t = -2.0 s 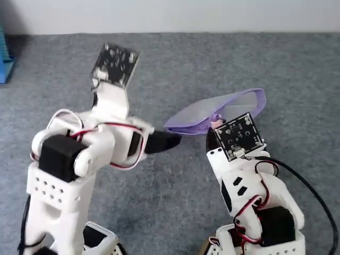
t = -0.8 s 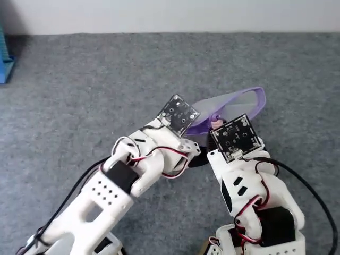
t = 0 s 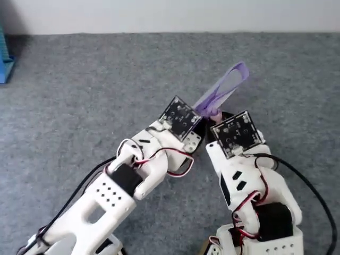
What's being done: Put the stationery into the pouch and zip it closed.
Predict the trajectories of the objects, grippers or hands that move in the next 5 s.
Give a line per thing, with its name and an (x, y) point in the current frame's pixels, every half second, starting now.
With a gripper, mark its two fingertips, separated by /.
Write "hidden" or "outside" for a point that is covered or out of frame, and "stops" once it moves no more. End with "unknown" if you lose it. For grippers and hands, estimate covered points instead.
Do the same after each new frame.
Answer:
purple mesh zipper pouch: (212, 102) (197, 107) (191, 109) (191, 109) (193, 108) (193, 106) (193, 104) (205, 93) (224, 77) (233, 100) (213, 154)
green and white glue stick: hidden hidden hidden hidden hidden hidden hidden hidden (202, 92) (200, 102) hidden
pale yellow pen: hidden hidden hidden hidden hidden hidden hidden hidden (215, 68) (220, 88) hidden
cream marker: hidden hidden hidden hidden hidden hidden hidden hidden (219, 95) (209, 112) hidden
left gripper: (197, 115)/(202, 118) (179, 122)/(185, 127) (172, 125)/(178, 131) (172, 125)/(178, 130) (174, 123)/(181, 127) (175, 122)/(182, 125) (175, 121)/(182, 124) (174, 121)/(185, 127) (173, 122)/(189, 132) (125, 106)/(150, 111) (87, 107)/(114, 105)
right gripper: (209, 119)/(223, 112) (224, 108)/(244, 107) (207, 130)/(230, 124) (178, 132)/(196, 128) (183, 120)/(193, 118) (197, 105)/(204, 104) (210, 90)/(215, 89) (227, 81)/(232, 80) (248, 76)/(253, 74) (245, 113)/(250, 111) (189, 157)/(195, 154)

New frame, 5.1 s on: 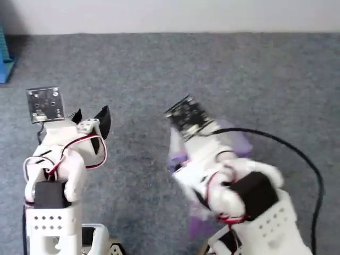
purple mesh zipper pouch: (207, 166) (197, 165) (197, 165) (197, 165) (197, 165) (197, 165) (197, 165) (197, 165) (192, 163) (185, 160) (185, 160)
green and white glue stick: hidden hidden (185, 142) (185, 142) (185, 142) (186, 142) (186, 142) (187, 142) (184, 140) (180, 137) (180, 137)
pale yellow pen: hidden hidden (207, 152) (207, 152) (207, 152) (207, 153) (207, 153) (208, 154) (203, 152) (197, 150) (197, 150)
cream marker: hidden hidden (175, 156) (175, 156) (175, 156) (176, 156) (176, 156) (177, 156) (172, 153) (166, 148) (166, 148)
orange and black pen: hidden hidden (189, 164) (189, 164) (189, 164) (189, 164) (190, 164) (190, 165) (185, 162) (177, 158) (177, 158)
left gripper: (80, 108)/(107, 105) (76, 121)/(104, 116) (76, 136)/(105, 131) (71, 147)/(78, 147) (73, 148)/(78, 148) (78, 157)/(83, 156) (82, 165)/(87, 165) (85, 170)/(90, 170) stops
right gripper: (176, 166)/(182, 162) (158, 163)/(178, 152) (188, 152)/(208, 147) (243, 159)/(258, 157) (234, 171)/(240, 172) (232, 174)/(238, 174) (230, 178)/(235, 177) (231, 182)/(236, 181) (237, 186)/(243, 186) (219, 184)/(224, 183) (225, 184)/(230, 183)

